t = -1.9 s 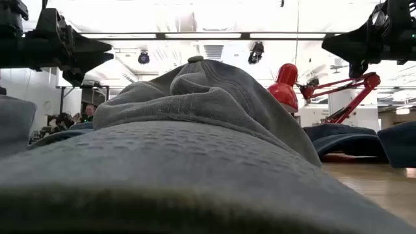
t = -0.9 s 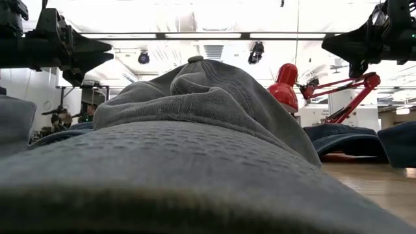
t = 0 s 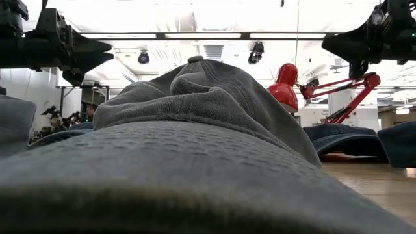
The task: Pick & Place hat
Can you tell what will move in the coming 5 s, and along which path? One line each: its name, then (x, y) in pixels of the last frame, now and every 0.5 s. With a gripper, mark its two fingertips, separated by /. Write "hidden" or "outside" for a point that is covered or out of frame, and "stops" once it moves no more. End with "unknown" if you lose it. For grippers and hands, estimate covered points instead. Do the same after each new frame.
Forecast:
dark navy baseball cap: (342, 142) (342, 142) (342, 142) (342, 142) (342, 142) (342, 142) (342, 142) (343, 143) (345, 145) (352, 131) (347, 102)
robot's right gripper: (324, 42)/(323, 45) (324, 36)/(323, 40) (324, 37)/(323, 40) (313, 14)/(312, 18) (315, 66)/(317, 67) (310, 75)/(318, 80) (346, 106)/(371, 105) (330, 120)/(361, 120) (323, 148)/(357, 152) (340, 155)/(351, 156) (331, 98)/(333, 99)

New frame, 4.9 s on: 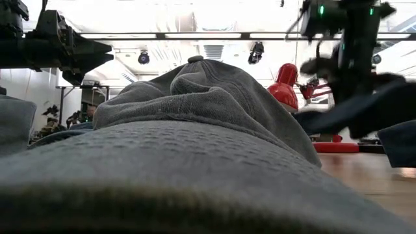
dark navy baseball cap: (359, 112) (301, 62) (243, 12) (235, 41) (238, 71) (238, 83) stops
robot's right gripper: (339, 117)/(341, 118) outside/(282, 1) outside (228, 42)/(230, 42) (235, 68)/(236, 69) (235, 74)/(239, 75) (232, 77)/(242, 79) (231, 69)/(245, 72) (264, 57)/(277, 60) (319, 19)/(339, 27) outside

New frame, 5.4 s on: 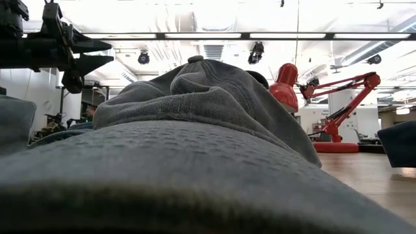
dark blue baseball cap: (400, 144) (400, 146) (405, 148) (402, 132) (382, 79) (362, 26) (301, 15) (255, 14) (242, 18) (235, 29) (231, 46)
robot's left gripper: (113, 60)/(112, 49) (113, 60)/(112, 49) (113, 60)/(112, 49) (113, 60)/(112, 49) (113, 60)/(112, 49) (113, 61)/(112, 50) (113, 61)/(111, 50) (112, 73)/(110, 65) stops
robot's right gripper: outside outside outside outside outside outside outside outside (244, 18)/(244, 19) (232, 34)/(232, 34) (229, 49)/(229, 49)

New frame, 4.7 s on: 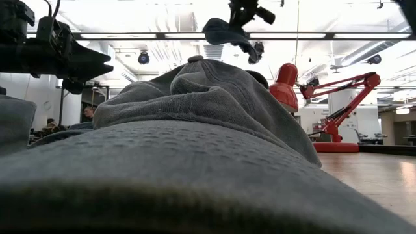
dark blue baseball cap: (229, 37) (233, 54) (235, 70) (237, 75) stops
robot's left gripper: (113, 70)/(110, 63) (113, 71)/(110, 63) (113, 71)/(110, 63) (113, 71)/(110, 63) (113, 71)/(110, 63) (112, 67)/(110, 59) (107, 50)/(104, 42) (112, 35)/(109, 26) (134, 36)/(132, 26) (171, 29)/(172, 18) (184, 46)/(190, 35)
robot's right gripper: (229, 35)/(229, 35) (235, 52)/(235, 52) (230, 65)/(231, 65) (230, 65)/(237, 67) (227, 41)/(234, 45) (231, 4)/(235, 8) (262, 2)/(263, 3) outside outside outside outside

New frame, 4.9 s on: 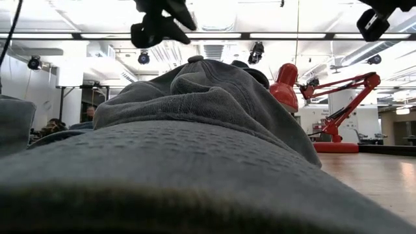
dark denim baseball cap: (83, 138) (83, 138) (83, 138) (83, 138) (83, 138) (83, 138) (83, 139) (85, 140) (85, 129) (101, 69) (150, 34)
robot's left gripper: (188, 39)/(193, 27) (142, 65)/(154, 61) (118, 74)/(133, 74) (105, 98)/(118, 100) (110, 98)/(130, 97) (106, 134)/(134, 130) (101, 158)/(129, 155) (102, 178)/(112, 177) (117, 140)/(117, 140) (137, 79)/(137, 79) (168, 17)/(168, 17)
robot's right gripper: outside (357, 1)/(355, 4) (358, 7)/(357, 9) stops

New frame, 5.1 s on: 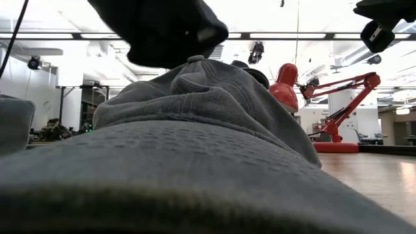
dark denim baseball cap: (161, 29) (202, 12) (212, 9) (220, 7) (225, 6) (229, 5) (232, 3) (238, 2) hidden hidden (234, 1)
robot's left gripper: (171, 8)/(171, 8) outside outside outside outside outside outside outside outside outside outside
robot's right gripper: (358, 8)/(356, 10) (352, 9)/(351, 11) outside outside outside outside outside outside outside outside outside

